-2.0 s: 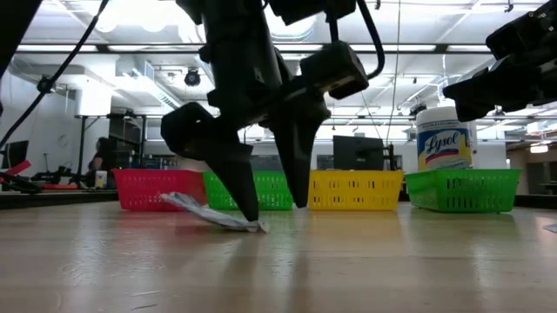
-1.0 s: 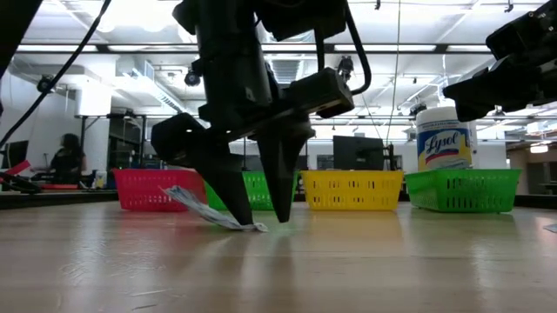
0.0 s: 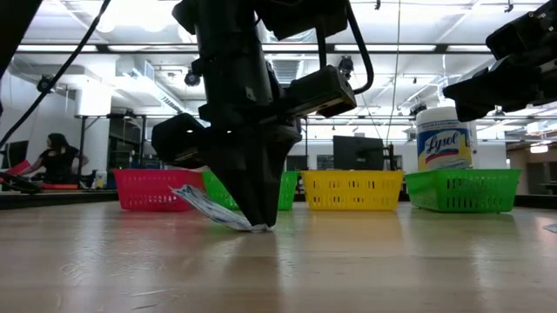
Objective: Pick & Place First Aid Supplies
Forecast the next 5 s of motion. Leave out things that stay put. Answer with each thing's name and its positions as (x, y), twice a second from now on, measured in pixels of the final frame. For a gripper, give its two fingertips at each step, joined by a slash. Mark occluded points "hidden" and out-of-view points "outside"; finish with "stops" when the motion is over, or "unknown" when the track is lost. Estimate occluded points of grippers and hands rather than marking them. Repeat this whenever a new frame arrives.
white flat gauze packet: (221, 210) (233, 213) (239, 213) (224, 193) (175, 158) (155, 125) (183, 106) (199, 104) (177, 119) (154, 134) (158, 147)
white flat gauze packet: (225, 217) (237, 220) (242, 223) stops
robot's left gripper: (256, 227)/(265, 225) (273, 215)/(273, 215) (280, 205)/(280, 205) (256, 180)/(256, 180) (194, 151)/(194, 151) (161, 122)/(161, 122) (195, 104)/(195, 104) (223, 86)/(223, 86) (194, 91)/(194, 91) (177, 119)/(177, 119) (191, 147)/(191, 147)

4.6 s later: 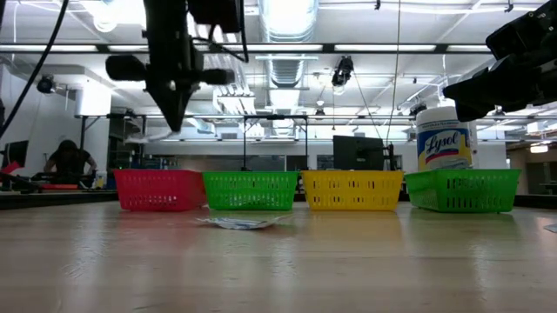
white flat gauze packet: (151, 136) (159, 149) (166, 161) (171, 172) (170, 179) (169, 186) (168, 195) stops
robot's left gripper: (180, 125)/(180, 125) (193, 148)/(193, 148) (196, 149)/(196, 149) (195, 163)/(195, 163) (194, 172)/(194, 172) (194, 173)/(194, 173) (187, 169)/(199, 171) (179, 133)/(192, 133) (176, 123)/(192, 119) (228, 156)/(247, 149) (268, 168)/(289, 160)

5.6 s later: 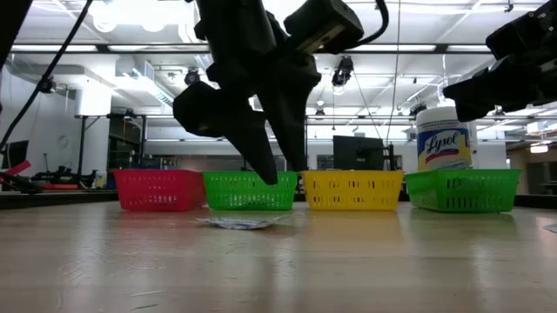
white flat gauze packet: (244, 223) (244, 223) (244, 223) (244, 223) (244, 223) (244, 223) (245, 223) (241, 223) (208, 220) (193, 218) (192, 219)
robot's left gripper: (271, 178)/(293, 169) (268, 178)/(290, 168) (268, 179)/(297, 168) (267, 180)/(310, 161) (263, 208)/(306, 195) (253, 209)/(295, 200) (250, 212)/(292, 204) (246, 222)/(288, 217) (191, 220)/(226, 227) (204, 183)/(238, 188) (207, 208)/(242, 215)

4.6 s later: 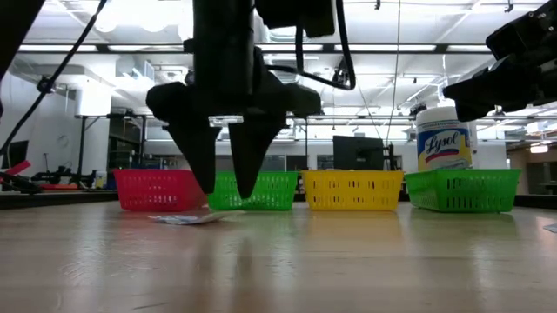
white flat gauze packet: (193, 218) (192, 219) (191, 219) (190, 219) (186, 216) (202, 206) (237, 195) (323, 139) (290, 72) (245, 61) (223, 81)
robot's left gripper: (207, 190)/(242, 195) (204, 211)/(239, 220) (204, 212)/(236, 222) (200, 212)/(228, 222) (206, 217)/(217, 221) (210, 218)/(210, 218) (229, 184)/(229, 184) (337, 115)/(337, 115) (292, 49)/(292, 49) (239, 46)/(239, 46) (225, 75)/(225, 75)

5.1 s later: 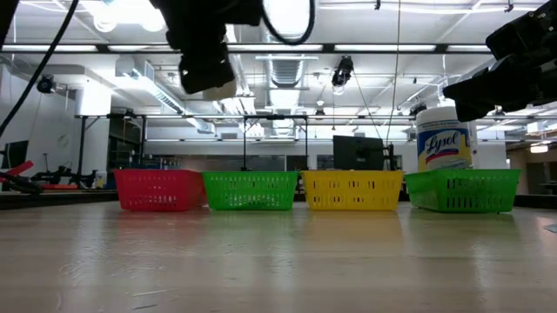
white flat gauze packet: (219, 85) (180, 99) (156, 121) (161, 146) (172, 162) (168, 191) (171, 191) (169, 192) stops
robot's left gripper: (219, 82)/(219, 82) (177, 88)/(177, 88) (161, 108)/(161, 108) (175, 130)/(175, 130) (181, 143)/(181, 143) (181, 172)/(181, 172) (189, 171)/(189, 171) (182, 168)/(196, 172) (157, 120)/(175, 123) (95, 129)/(112, 140) (84, 152)/(102, 162)

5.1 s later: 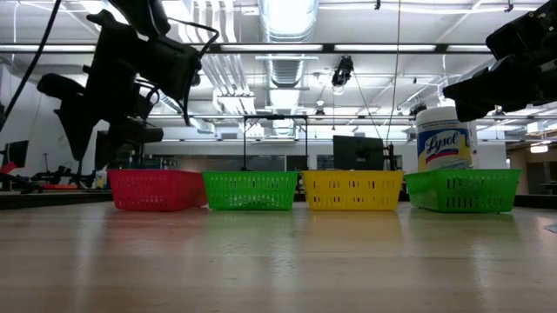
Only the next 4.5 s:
robot's left gripper: (85, 154)/(104, 164) (96, 160)/(115, 168) (97, 164)/(117, 171) (56, 143)/(74, 155) (90, 127)/(105, 132) (125, 83)/(135, 78) (135, 57)/(142, 51) (137, 80)/(139, 71) (153, 69)/(150, 58) (149, 70)/(148, 62)

